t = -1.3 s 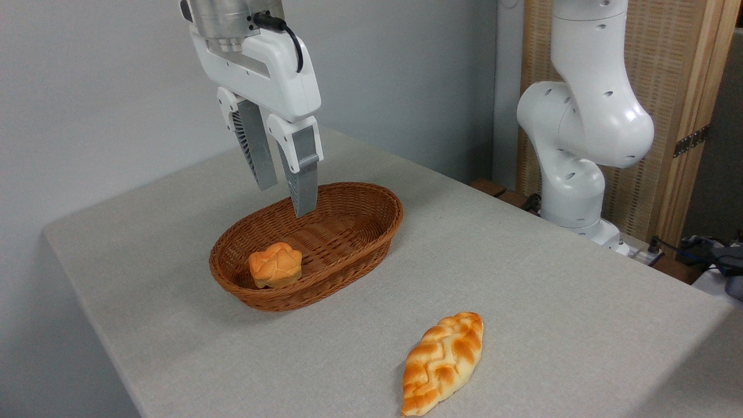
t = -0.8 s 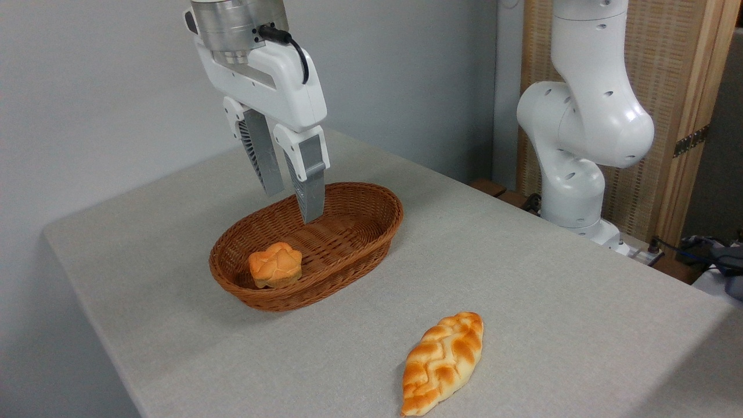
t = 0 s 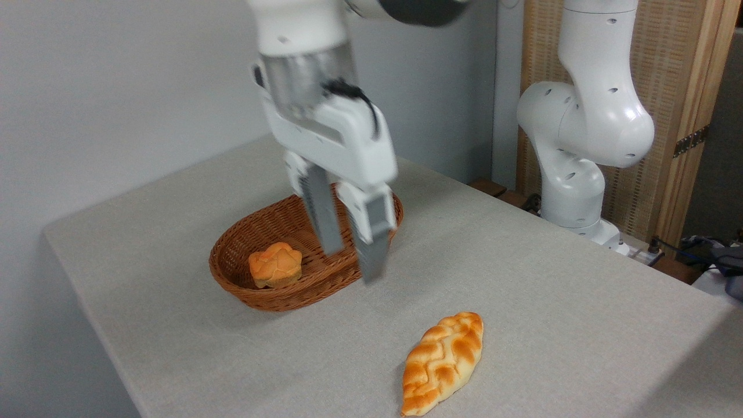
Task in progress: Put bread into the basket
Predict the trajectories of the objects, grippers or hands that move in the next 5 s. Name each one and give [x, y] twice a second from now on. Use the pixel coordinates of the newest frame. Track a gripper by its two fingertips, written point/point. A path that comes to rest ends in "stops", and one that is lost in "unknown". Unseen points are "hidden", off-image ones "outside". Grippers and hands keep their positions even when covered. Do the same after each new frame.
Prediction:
braided bread loaf: [442, 362] [442, 362] [442, 362] [447, 365] [451, 367] [449, 365] [420, 334] [360, 262] [329, 215] [332, 228] [335, 244]
white gripper with gray fingers: [333, 251]/[374, 280] [365, 290]/[410, 322] [398, 330]/[447, 364] [417, 348]/[460, 384] [430, 358]/[466, 394] [428, 358]/[461, 390] [402, 329]/[430, 355] [344, 257]/[364, 278] [313, 210]/[330, 228] [311, 209]/[330, 230] [298, 204]/[319, 228]

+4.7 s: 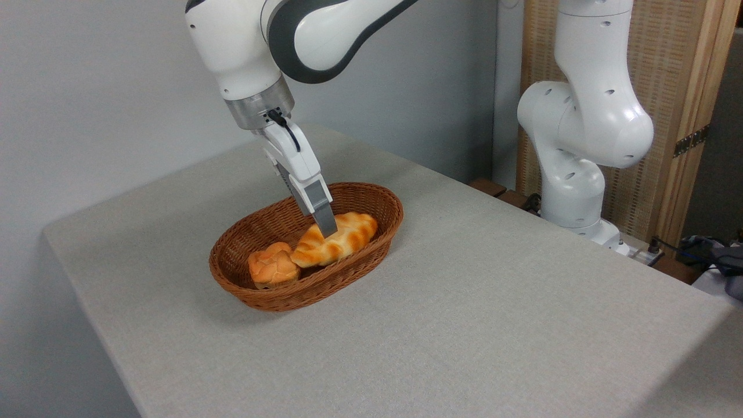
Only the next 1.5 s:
white gripper with gray fingers: [309, 211]/[330, 235] [291, 200]/[312, 223] [257, 180]/[289, 204] [264, 178]/[302, 206]

